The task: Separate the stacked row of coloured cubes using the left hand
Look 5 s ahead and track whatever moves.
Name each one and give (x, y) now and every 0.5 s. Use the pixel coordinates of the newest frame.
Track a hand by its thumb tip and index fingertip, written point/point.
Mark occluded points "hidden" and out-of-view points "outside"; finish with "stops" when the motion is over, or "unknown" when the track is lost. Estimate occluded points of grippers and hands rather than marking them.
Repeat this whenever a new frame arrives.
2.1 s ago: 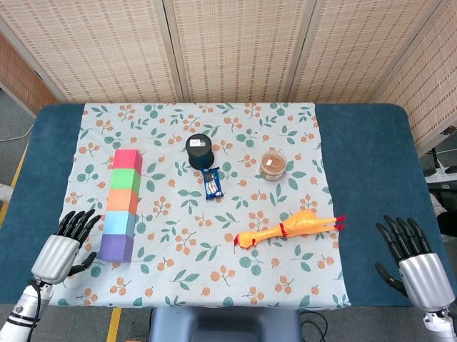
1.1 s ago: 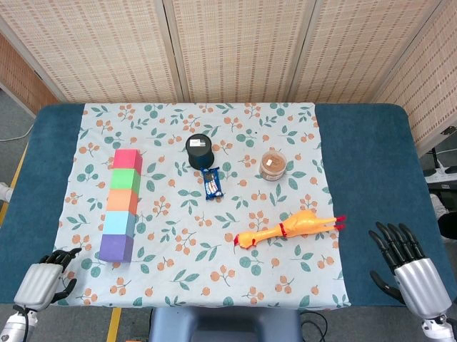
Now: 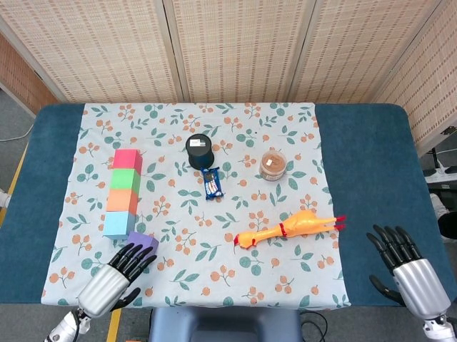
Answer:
purple cube: (142, 245) (143, 248) (148, 248) (161, 242) (190, 219) (195, 209) stops
light blue cube: (119, 224) (119, 224) (119, 224) (119, 224) (119, 224) (119, 224) (118, 225) (118, 225) (108, 227) (89, 229) (91, 229)
left robot hand: (139, 289)/(156, 256) (143, 272)/(162, 241) (149, 264)/(166, 235) (164, 255)/(179, 230) (192, 233)/(208, 206) (185, 231)/(202, 200) (159, 241)/(176, 210) (142, 245)/(160, 214) (121, 247)/(135, 214) (99, 252)/(106, 216) (100, 243)/(107, 208)
right robot hand: (370, 276)/(367, 234) (369, 275)/(366, 232) (369, 275)/(365, 232) (369, 275)/(365, 232) (370, 272)/(366, 229) (367, 274)/(362, 230) (366, 278)/(359, 235) (364, 283)/(356, 239) stops

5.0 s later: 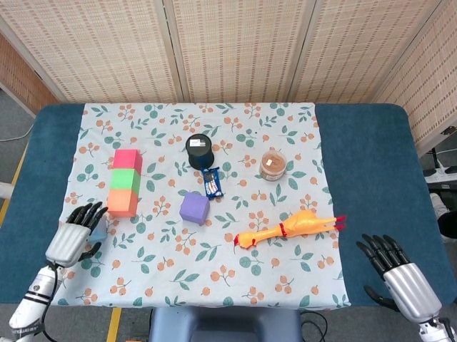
light blue cube: (91, 229) (91, 231) (93, 242) (86, 257) (83, 258) stops
orange cube: (122, 202) (122, 202) (122, 202) (122, 202) (122, 202) (122, 202) (122, 203) (116, 204) (104, 205) (107, 203) (108, 204)
left robot hand: (100, 243)/(107, 208) (100, 239)/(104, 202) (101, 249)/(106, 212) (96, 266)/(106, 229) (119, 256)/(130, 219) (151, 236)/(164, 201) (149, 231)/(162, 197) (129, 230)/(141, 197) (109, 230)/(117, 195) (109, 221)/(113, 187) (116, 216)/(116, 180)

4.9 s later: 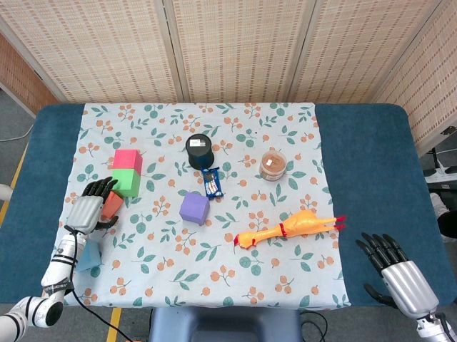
orange cube: (108, 204) (108, 203) (105, 202) (88, 217) (96, 219) stops
green cube: (125, 182) (125, 182) (125, 182) (125, 182) (125, 182) (126, 182) (132, 183) (148, 186) stops
left robot hand: (117, 217)/(117, 180) (113, 214)/(110, 178) (110, 213)/(106, 176) (91, 229)/(88, 191) (98, 224)/(95, 186) (107, 198)/(105, 166) (125, 202)/(125, 170) (155, 216)/(163, 182) (151, 212)/(161, 179) (154, 201)/(165, 169) (155, 194)/(164, 163)

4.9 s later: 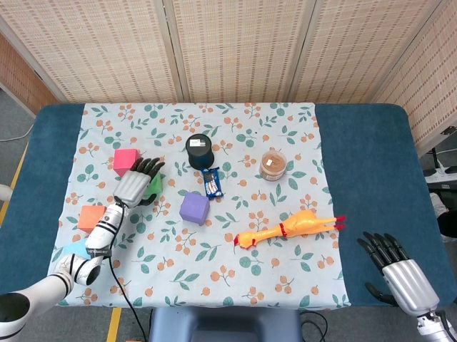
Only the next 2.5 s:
green cube: (148, 183) (148, 184) (146, 185) (101, 182) stops
left robot hand: (155, 194)/(164, 163) (156, 192)/(164, 161) (151, 192)/(159, 162) (105, 189)/(106, 156) (101, 190)/(102, 159) (102, 194)/(103, 159)

